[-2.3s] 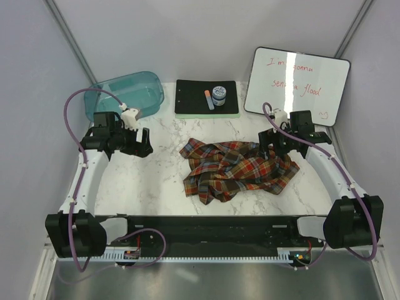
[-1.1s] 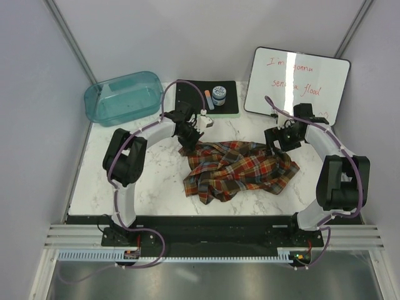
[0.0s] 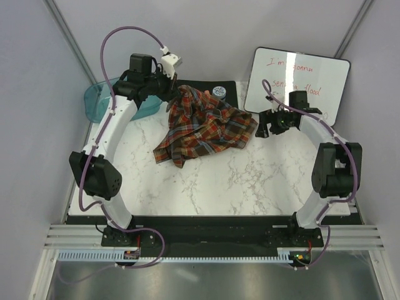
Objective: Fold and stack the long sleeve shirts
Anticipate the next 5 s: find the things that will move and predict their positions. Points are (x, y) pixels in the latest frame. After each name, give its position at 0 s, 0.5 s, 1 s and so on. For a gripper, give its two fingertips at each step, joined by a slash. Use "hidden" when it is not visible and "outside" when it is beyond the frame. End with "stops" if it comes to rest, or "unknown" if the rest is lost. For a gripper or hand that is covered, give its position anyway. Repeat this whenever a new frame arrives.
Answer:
plaid long sleeve shirt: (202, 126) (201, 127) (201, 129) (207, 133) (214, 137) (216, 137) (216, 134) (216, 133) (224, 135) (226, 139) (227, 160)
robot's left gripper: (181, 93)/(181, 93) (157, 101)/(157, 101) (144, 116)/(156, 118) (152, 146)/(160, 152) (164, 148)/(164, 148) (176, 99)/(176, 99) (182, 77)/(182, 77) (184, 76)/(184, 76) (213, 166)/(213, 166) (185, 135)/(191, 149) (193, 167)/(193, 167)
robot's right gripper: (256, 135)/(269, 130) (239, 133)/(252, 130) (238, 140)/(245, 140) (244, 140)/(244, 140) (269, 156)/(269, 156) (267, 148)/(282, 141) (238, 140)/(249, 124) (231, 126)/(238, 117) (247, 90)/(247, 90) (254, 102)/(254, 102) (256, 109)/(256, 109)

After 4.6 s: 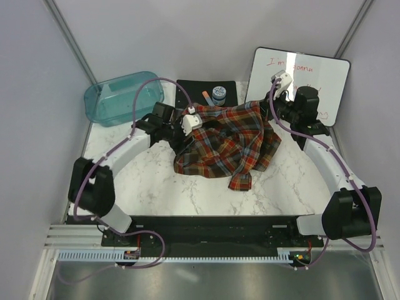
plaid long sleeve shirt: (226, 140) (227, 164) (227, 181) (227, 181) (227, 181) (226, 181) (224, 181) (224, 182) (224, 182) (224, 182) (221, 171)
robot's left gripper: (186, 138)/(191, 150) (195, 180)/(195, 180) (175, 164)/(176, 172) (167, 177)/(170, 190) (165, 183)/(169, 195) (161, 162)/(161, 162) (162, 160)/(162, 160) (161, 160)/(161, 160) (161, 159)/(161, 159) (161, 159)/(161, 159) (154, 132)/(154, 132)
robot's right gripper: (254, 104)/(254, 104) (257, 111)/(257, 111) (261, 121)/(261, 121) (260, 122)/(260, 122) (259, 122)/(259, 122) (259, 124)/(259, 123) (258, 137)/(268, 132) (254, 147)/(263, 149) (249, 149)/(257, 155) (249, 150)/(254, 154) (271, 121)/(271, 121)

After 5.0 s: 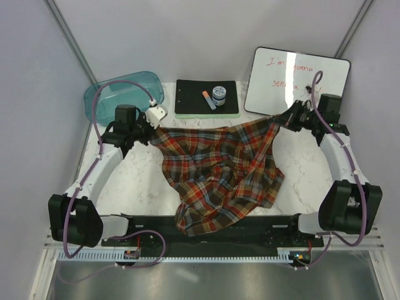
plaid long sleeve shirt: (221, 171) (222, 172) (224, 174) (224, 174) (224, 162) (226, 123) (241, 132) (235, 172) (215, 175) (221, 182) (220, 182)
robot's left gripper: (154, 132)/(154, 132) (155, 134)/(155, 134) (161, 148)/(161, 148) (158, 146)/(162, 151) (160, 144)/(160, 144) (133, 73)/(133, 73) (83, 81)/(83, 81) outside (145, 123)/(145, 123) (154, 123)/(154, 123) (144, 111)/(149, 114)
robot's right gripper: (271, 121)/(271, 121) (278, 108)/(278, 108) (273, 120)/(273, 120) (272, 121)/(272, 121) (273, 116)/(273, 116) (302, 51)/(302, 51) outside outside (295, 86)/(295, 86) (260, 104)/(260, 104) (257, 86)/(272, 83)

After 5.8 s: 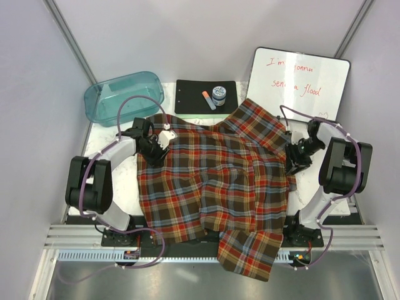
plaid long sleeve shirt: (219, 181) (219, 181) (219, 181) (219, 179) (218, 175) (218, 171) (217, 171) (217, 172) (216, 173) (213, 173) (212, 173)
robot's left gripper: (159, 161)/(163, 165) (156, 160)/(160, 166) (157, 153)/(164, 162) (153, 144)/(161, 152) (153, 140)/(159, 147) (151, 148)/(156, 154) (144, 108)/(151, 116) (153, 145)/(157, 153) (150, 190)/(151, 200) (138, 181)/(138, 192) (153, 109)/(158, 120)
robot's right gripper: (285, 174)/(291, 174) (287, 158)/(300, 156) (294, 136)/(308, 140) (290, 136)/(290, 136) (294, 89)/(294, 89) (279, 33)/(279, 33) (264, 47)/(264, 47) (263, 54)/(263, 54) (261, 61)/(261, 61) (261, 62)/(261, 62) (261, 56)/(261, 56)

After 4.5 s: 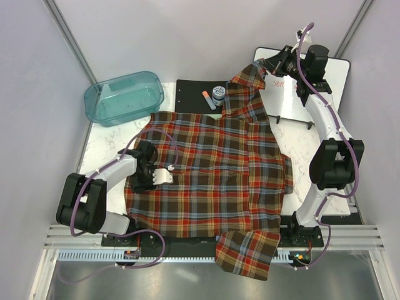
plaid long sleeve shirt: (212, 173) (212, 173) (212, 173) (212, 173) (212, 173) (212, 173) (212, 176) (211, 182) (210, 190) stops
robot's left gripper: (138, 181)/(138, 192) (153, 109)/(158, 120) (169, 106)/(171, 117) (171, 105)/(170, 115) (170, 113)/(170, 114) (169, 114)/(169, 114) (164, 114)/(164, 114) (158, 126)/(158, 126) (155, 145)/(155, 145) (156, 163)/(156, 163) (157, 165)/(157, 165)
robot's right gripper: (261, 62)/(261, 62) (261, 56)/(261, 56) (259, 56)/(259, 56) (258, 60)/(258, 60) (257, 60)/(257, 60) (259, 58)/(259, 58) (264, 65)/(264, 65) (273, 90)/(273, 90) (278, 136)/(278, 136) (270, 148)/(270, 148) (276, 130)/(276, 130)

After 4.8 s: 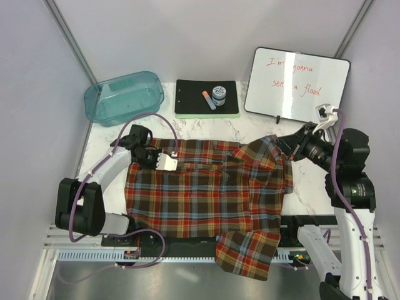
robot's left gripper: (157, 164)/(157, 164) (157, 170)/(156, 173) (164, 148)/(168, 167) (158, 154)/(171, 169) (172, 157)/(183, 166) (212, 170)/(219, 186) (214, 166)/(220, 177) (217, 166)/(217, 166) (217, 190)/(217, 190) (245, 211)/(245, 211) (239, 179)/(239, 179)
robot's right gripper: (273, 138)/(273, 138) (271, 134)/(271, 134) (255, 144)/(255, 144) (206, 151)/(211, 149) (224, 138)/(234, 135) (249, 153)/(256, 154) (251, 157)/(257, 158) (250, 158)/(257, 158) (253, 140)/(258, 140) (239, 151)/(242, 150) (236, 164)/(239, 163)

